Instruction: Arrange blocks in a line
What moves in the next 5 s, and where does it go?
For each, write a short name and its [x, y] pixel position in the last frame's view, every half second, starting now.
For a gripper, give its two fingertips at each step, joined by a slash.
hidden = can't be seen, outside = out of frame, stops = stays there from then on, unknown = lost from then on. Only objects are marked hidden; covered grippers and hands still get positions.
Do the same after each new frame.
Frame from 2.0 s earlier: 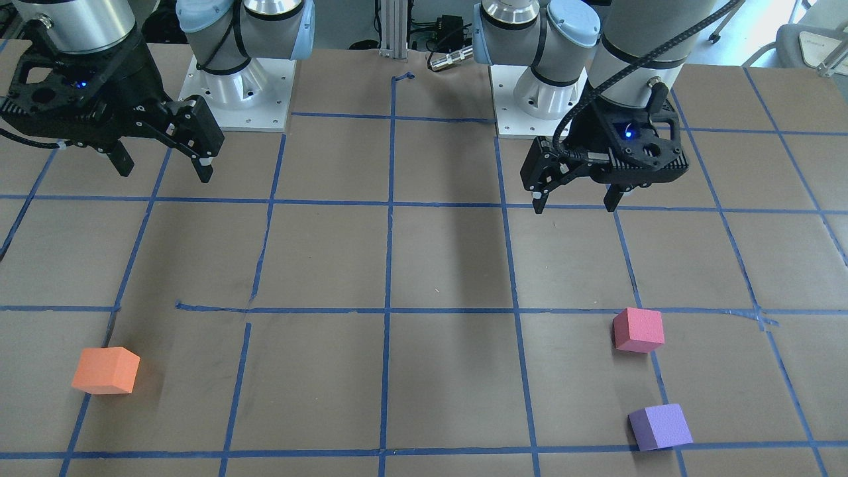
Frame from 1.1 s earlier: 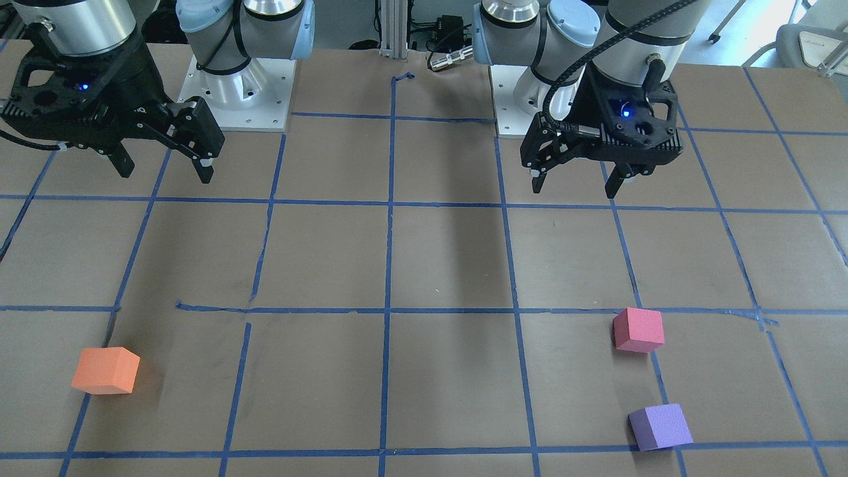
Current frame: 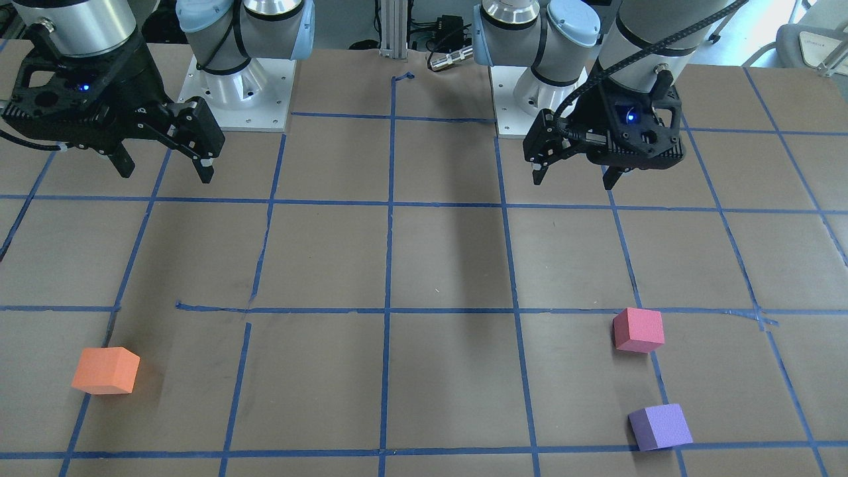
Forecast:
robot's right gripper: [207, 178]/[134, 173] [207, 178]/[134, 173] [208, 180]/[136, 175] [211, 181]/[139, 176] [213, 182]/[142, 177] [213, 182]/[142, 177] [210, 187]/[138, 183] [187, 213]/[115, 207] [123, 254]/[50, 250] [85, 293]/[18, 296] [99, 333]/[40, 335]

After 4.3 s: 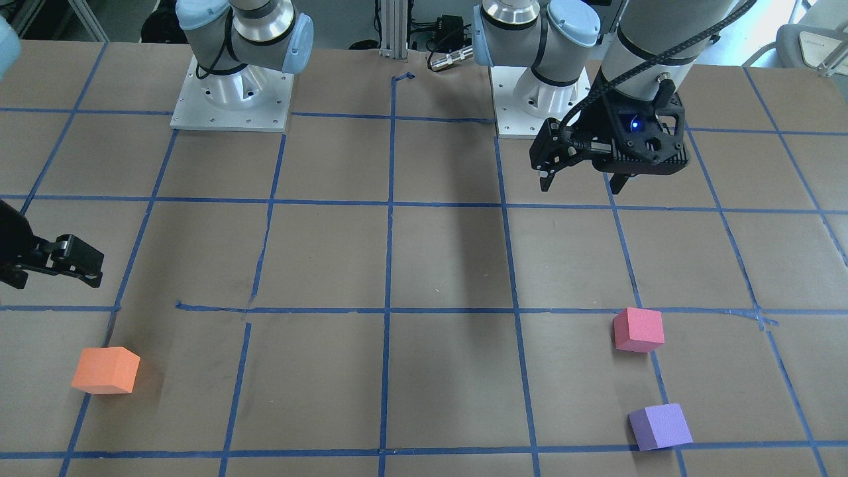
orange block: [106, 371] [106, 371] [106, 371] [106, 371] [109, 372] [111, 372] [187, 378] [288, 380] [377, 381] [395, 375] [409, 371]
robot's right gripper: [97, 280]/[27, 281] [91, 315]/[31, 318] [110, 361]/[55, 361] [121, 375]/[68, 374] [127, 378]/[80, 378] [124, 380]/[91, 380] [199, 383]/[164, 387] [316, 380]/[282, 385] [400, 379]/[368, 382] [423, 372]/[392, 374] [433, 370]/[386, 371]

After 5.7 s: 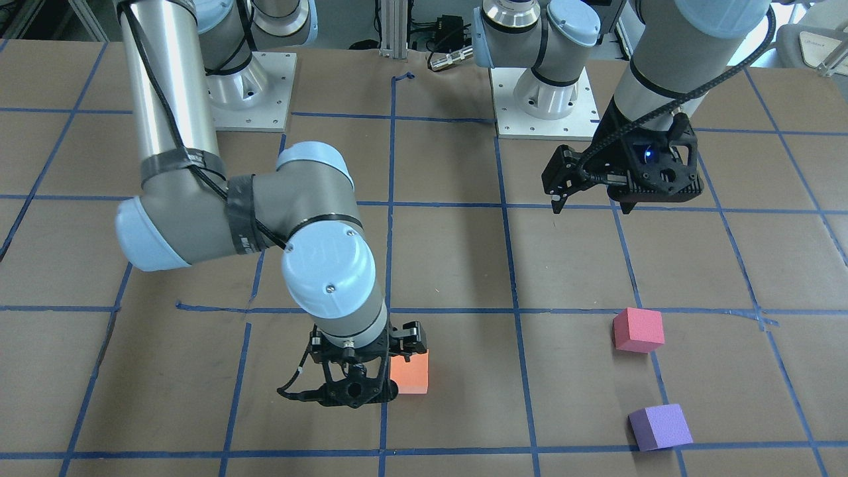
orange block: [409, 371] [409, 371] [409, 371] [409, 371] [409, 371] [409, 371] [412, 371] [418, 370] [455, 370] [526, 371] [577, 370]
robot's left gripper: [619, 211]/[557, 211] [600, 246]/[539, 249] [519, 299]/[460, 300] [473, 341]/[416, 340] [458, 373]/[404, 374] [441, 375]/[389, 377] [432, 378]/[385, 380] [426, 376]/[394, 377] [463, 369]/[430, 369] [541, 376]/[507, 376] [604, 378]/[571, 376]
robot's right gripper: [405, 352]/[347, 357] [303, 290]/[235, 295] [215, 216]/[142, 216] [209, 176]/[136, 177] stops

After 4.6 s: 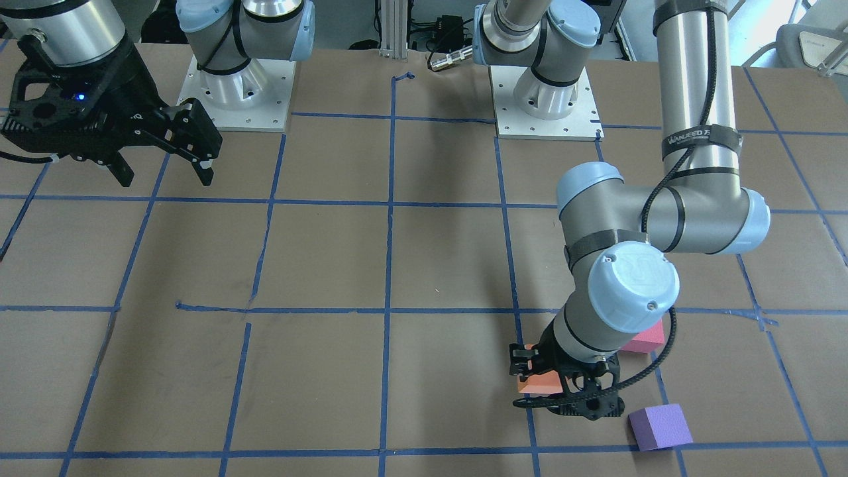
orange block: [541, 371] [587, 370] [626, 368] [638, 371] [651, 373] stops
robot's left gripper: [556, 377]/[522, 376] [615, 377]/[582, 375] [643, 376]/[611, 373] [663, 380]/[631, 377] [668, 379]/[637, 377] [665, 380]/[635, 380] [662, 378]/[632, 377] [660, 375]/[632, 375] [670, 375]/[630, 376] [678, 372]/[631, 374] [678, 342]/[625, 341]

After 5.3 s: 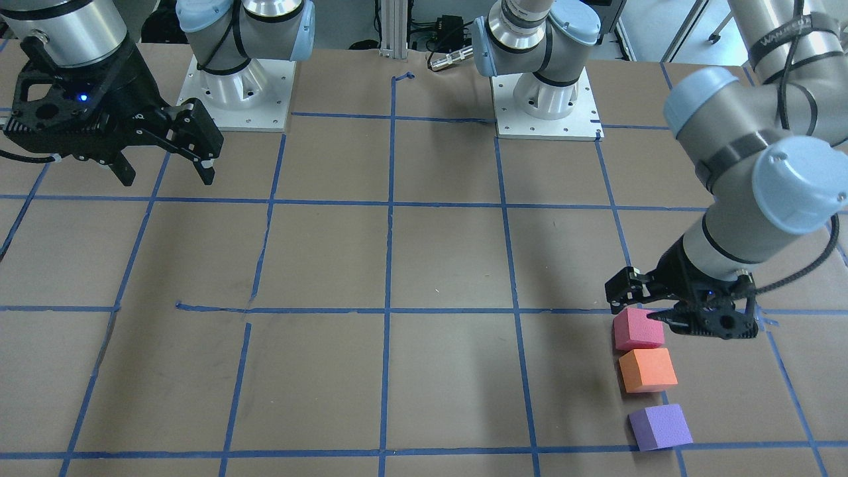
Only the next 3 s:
robot's left gripper: [673, 314]/[615, 311] [652, 267]/[589, 259] [638, 221]/[574, 212] [618, 191]/[552, 182] [622, 177]/[555, 170] [630, 168]/[563, 165] [631, 163]/[565, 164]

